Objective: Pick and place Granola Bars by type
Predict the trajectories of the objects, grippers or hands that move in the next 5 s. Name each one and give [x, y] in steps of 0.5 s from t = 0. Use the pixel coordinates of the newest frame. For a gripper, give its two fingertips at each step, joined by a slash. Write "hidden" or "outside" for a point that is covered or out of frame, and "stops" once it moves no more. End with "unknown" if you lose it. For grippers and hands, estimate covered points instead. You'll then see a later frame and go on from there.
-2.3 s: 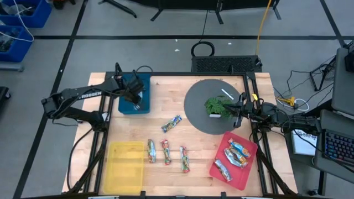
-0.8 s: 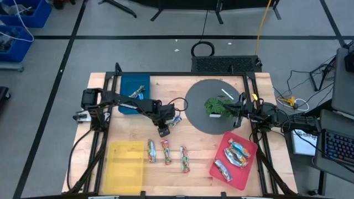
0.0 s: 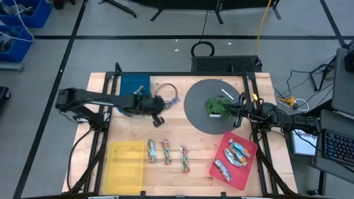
blue granola bar: [170, 104] [157, 100] [144, 96] [131, 92] [131, 93] hidden [131, 93] stops
robot's left gripper: [161, 108]/[162, 109] [129, 97]/[130, 98] [128, 97]/[128, 97] [126, 95]/[129, 97] [135, 93]/[139, 97] [157, 103]/[155, 110] [162, 126]/[158, 133] [163, 138]/[161, 145] [163, 147]/[162, 154] [153, 141]/[158, 145] [152, 145]/[158, 148]

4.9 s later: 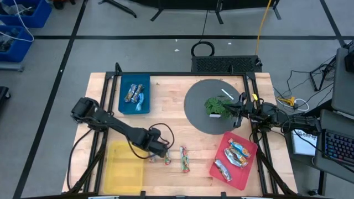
silver and green granola bar: [153, 150] [152, 151] [152, 151] [152, 151] [156, 151] [156, 153] [141, 163] [123, 171] stops
robot's left gripper: [152, 145]/[158, 148] [151, 145]/[156, 147] [148, 140]/[154, 143] [148, 142]/[154, 144] [152, 142]/[153, 142] [168, 141]/[168, 142] [137, 152]/[138, 153] [124, 162]/[125, 164] [142, 152]/[146, 157] [168, 143]/[171, 146] [168, 142]/[172, 147]

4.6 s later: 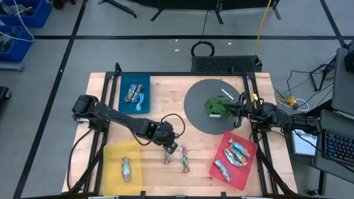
red and green granola bar: [167, 151] [167, 151] [170, 154] [153, 159] [136, 164] [128, 168] [133, 168] [136, 167] stops
robot's left gripper: [168, 141]/[171, 144] [167, 142]/[171, 147] [165, 148]/[170, 152] [170, 148]/[170, 149] [148, 157]/[148, 157] [128, 169]/[128, 169] [130, 164]/[132, 166] [174, 155]/[174, 157] [187, 150]/[188, 158] [183, 160]/[183, 163] [168, 164]/[168, 164]

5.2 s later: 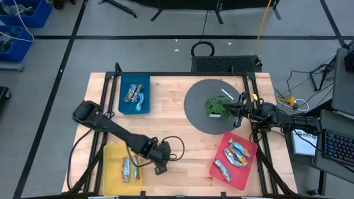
silver and green granola bar: [126, 169] [126, 169] [126, 169] [126, 169] [128, 173] [130, 176] stops
robot's left gripper: [164, 159]/[165, 159] [164, 156]/[164, 156] [159, 157]/[159, 157] [146, 158]/[146, 158] [125, 171]/[125, 172] [127, 158]/[130, 164] [143, 130]/[147, 136] [147, 116]/[149, 122] [149, 113]/[150, 119] [150, 109]/[151, 115] [148, 110]/[149, 116]

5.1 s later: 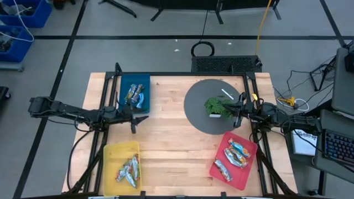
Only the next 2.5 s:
robot's right gripper: [224, 105]/[224, 105] [223, 106]/[224, 106] [221, 117]/[221, 116] stops

